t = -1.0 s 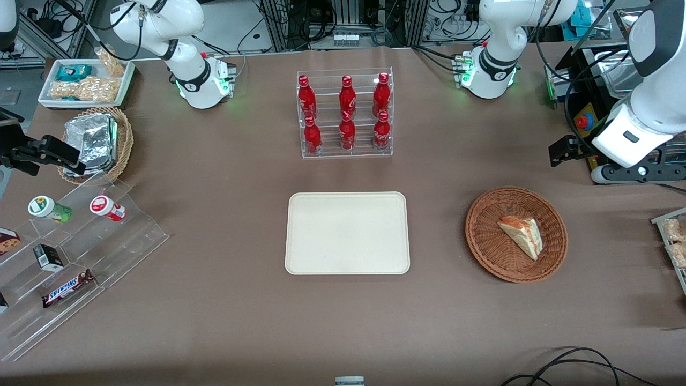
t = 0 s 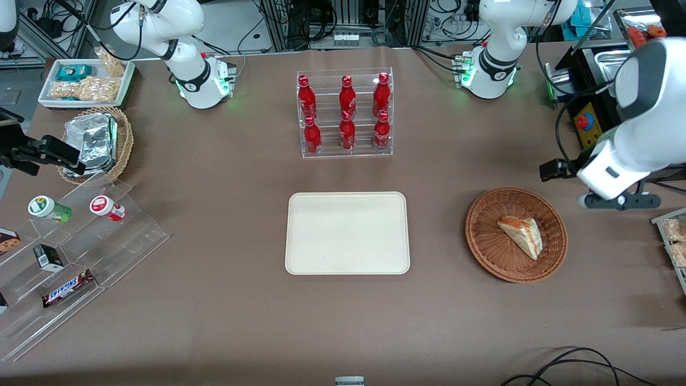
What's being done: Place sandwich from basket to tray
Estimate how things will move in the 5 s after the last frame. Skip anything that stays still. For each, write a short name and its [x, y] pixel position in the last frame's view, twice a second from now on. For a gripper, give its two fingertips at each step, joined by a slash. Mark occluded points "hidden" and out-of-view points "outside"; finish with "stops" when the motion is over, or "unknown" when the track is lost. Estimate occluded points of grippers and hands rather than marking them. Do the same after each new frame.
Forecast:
triangular sandwich: [521, 235] [521, 235] [520, 235] [508, 231] [496, 228] [470, 227] [421, 227] [371, 228] [346, 227] stops
gripper: [544, 178]/[584, 178] [525, 216]/[559, 214] [517, 237]/[540, 220] [522, 236]/[532, 221] [524, 227]/[528, 222] [470, 221]/[474, 218] [422, 223]/[427, 222] [367, 223]/[371, 222] [345, 217]/[349, 217] [338, 220]/[361, 218] [372, 209]/[406, 202]

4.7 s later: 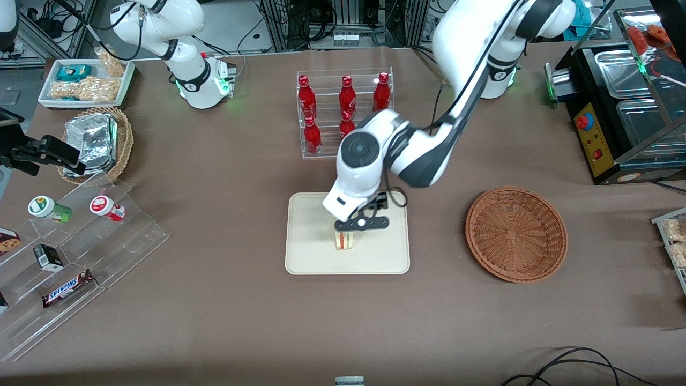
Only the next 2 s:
gripper: [342, 214]/[373, 212] [396, 215]/[429, 206] [456, 213]/[490, 202] [515, 184]/[550, 176] [547, 164]/[586, 159]

